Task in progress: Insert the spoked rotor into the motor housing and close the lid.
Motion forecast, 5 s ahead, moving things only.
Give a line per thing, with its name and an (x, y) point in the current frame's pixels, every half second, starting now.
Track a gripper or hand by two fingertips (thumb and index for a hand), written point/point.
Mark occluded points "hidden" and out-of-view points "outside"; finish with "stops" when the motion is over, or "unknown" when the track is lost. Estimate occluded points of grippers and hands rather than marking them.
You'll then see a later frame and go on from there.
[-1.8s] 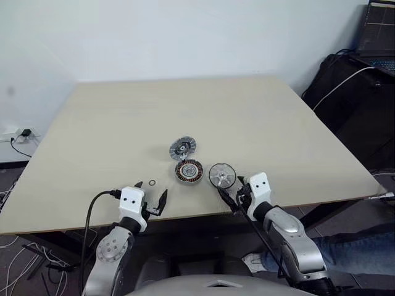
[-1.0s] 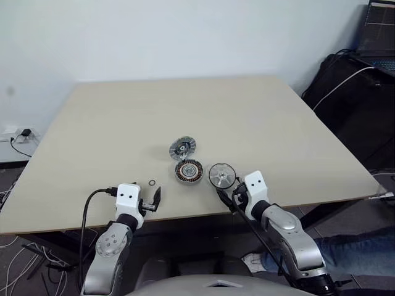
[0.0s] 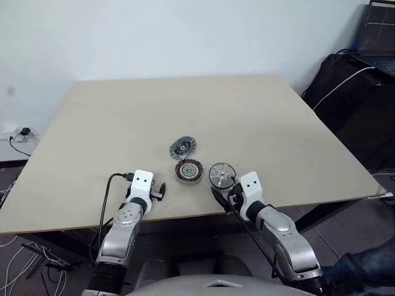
small metal ring: (152, 183) (154, 182) (156, 181) (180, 164) (187, 167) (189, 168) (189, 168) (189, 168) (188, 168) (186, 168) hidden
left gripper: (140, 180)/(165, 183) (147, 180)/(162, 181) (154, 180)/(160, 180) (179, 163)/(183, 163) (185, 165)/(190, 167) (185, 162)/(198, 169) (166, 165)/(185, 172) (151, 180)/(169, 182) (151, 186)/(169, 186) (153, 187)/(171, 185) (154, 188)/(172, 187)
right gripper: (211, 186)/(232, 177) (211, 186)/(232, 177) (210, 186)/(232, 177) (211, 186)/(232, 176) (212, 186)/(233, 176) (212, 185)/(233, 176) (212, 179)/(230, 172) (206, 171)/(214, 166) (194, 168)/(198, 165) (185, 167)/(189, 165) (182, 168)/(186, 166)

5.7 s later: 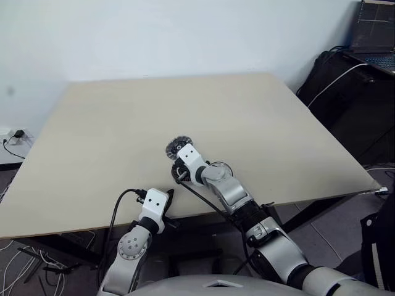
spoked rotor: (219, 175) (219, 175) (219, 175) (219, 175) (219, 175) (219, 175) (219, 175) (218, 174) (215, 171) (207, 168) (196, 165)
left gripper: (156, 189)/(173, 189) (156, 189)/(173, 189) (157, 190)/(174, 189) (157, 191)/(174, 191) (156, 191)/(174, 191) (154, 191)/(171, 192) (151, 191)/(169, 192) (151, 192)/(169, 194) (151, 192)/(169, 194) (150, 194)/(167, 195) (149, 194)/(167, 196)
right gripper: (178, 169)/(182, 166) (183, 168)/(187, 166) (184, 169)/(188, 166) (182, 167)/(186, 164) (189, 164)/(192, 162) (208, 167)/(210, 169) (226, 171)/(228, 176) (218, 168)/(221, 173) (219, 173)/(222, 178) (210, 169)/(213, 175) (200, 165)/(202, 170)

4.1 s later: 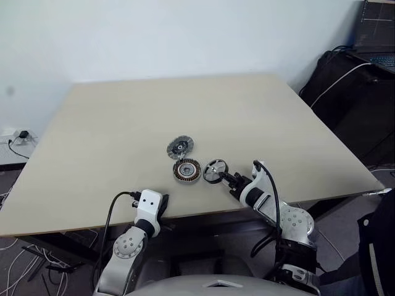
spoked rotor: (215, 171) (205, 168) (194, 164) (186, 162) (186, 165) (186, 169) stops
right gripper: (219, 173)/(222, 178) (208, 168)/(211, 174) (197, 164)/(200, 169) (189, 161)/(192, 166) (190, 164)/(193, 170) (191, 163)/(194, 171) (198, 168)/(200, 170) (192, 165)/(196, 163) (180, 162)/(183, 160) (182, 166)/(186, 163) (184, 167)/(188, 165)

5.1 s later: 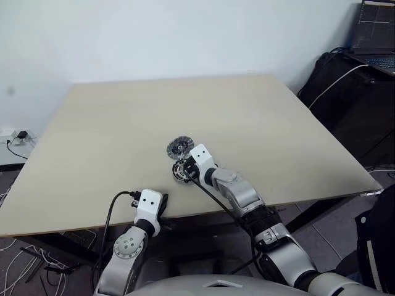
spoked rotor: (186, 170) (186, 170) (185, 170) (185, 170) (186, 169) (186, 168) (188, 168) (202, 167) (217, 168) (210, 171) hidden
motor housing with copper coils: (185, 171) (185, 171) (185, 171) (185, 171) (186, 171) (186, 170) (188, 170) (201, 169) (215, 169) (210, 172) (206, 173)
round metal motor lid: (180, 147) (180, 147) (180, 147) (180, 147) (180, 146) (183, 148) (188, 148) (213, 151) (240, 161) (236, 165) (225, 159)
right gripper: (184, 167)/(188, 165) (184, 167)/(188, 164) (185, 169)/(188, 164) (188, 175)/(189, 165) (186, 178)/(186, 163) (186, 179)/(186, 160) (187, 180)/(188, 158) (196, 178)/(204, 157) (206, 176)/(218, 156) (199, 175)/(207, 159) (173, 168)/(186, 159)

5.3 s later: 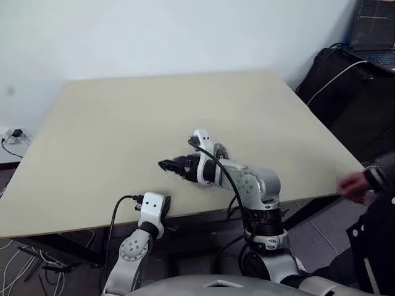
spoked rotor: hidden (201, 173) (203, 172) (194, 170) (188, 171) (188, 171) (188, 171) (188, 171) (188, 171) (191, 170) (201, 171)
motor housing with copper coils: (203, 173) (202, 175) (203, 173) (194, 171) (188, 173) (188, 173) (188, 173) (188, 173) (188, 173) (191, 172) (200, 172)
round metal motor lid: (218, 155) (218, 154) (218, 153) (200, 148) (188, 149) (187, 149) (187, 149) (187, 149) (187, 149) (193, 152) (213, 159)
right gripper: (158, 163)/(173, 159) (167, 149)/(185, 134) (183, 161)/(200, 147) (189, 173)/(206, 156) (191, 180)/(205, 162) (197, 192)/(204, 170) (192, 184)/(196, 166) (191, 184)/(192, 164) (190, 182)/(188, 162) (191, 182)/(192, 160) (196, 180)/(200, 160)
human hand: (341, 193)/(337, 184) (232, 169)/(221, 146) (223, 168)/(216, 152) (209, 166)/(199, 149) (206, 163)/(197, 159) outside (375, 210)/(376, 201) (375, 216)/(375, 207) outside outside outside

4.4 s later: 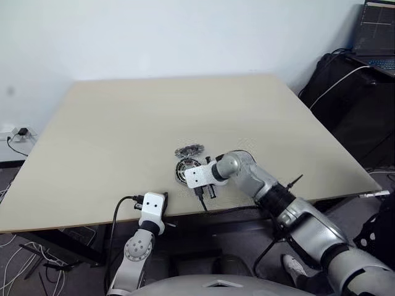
spoked rotor: (189, 170) (199, 171) (208, 172) (210, 172) (207, 173) (204, 174) (204, 174) (204, 174) (204, 173) hidden hidden
motor housing with copper coils: (189, 172) (198, 172) (208, 173) (210, 174) (207, 175) stops
round metal motor lid: (189, 151) (209, 158) (229, 164) (234, 164) (228, 165) (222, 166) (222, 164) (222, 163) (222, 162) (213, 164) (207, 168)
right gripper: (189, 183)/(191, 160) (195, 180)/(199, 160) (200, 178)/(207, 160) (195, 169)/(204, 158) (184, 151)/(193, 151) (172, 134)/(183, 144) (188, 133)/(194, 138) (204, 152)/(210, 150) (220, 171)/(226, 163) (208, 165)/(214, 159) (199, 158)/(203, 155)

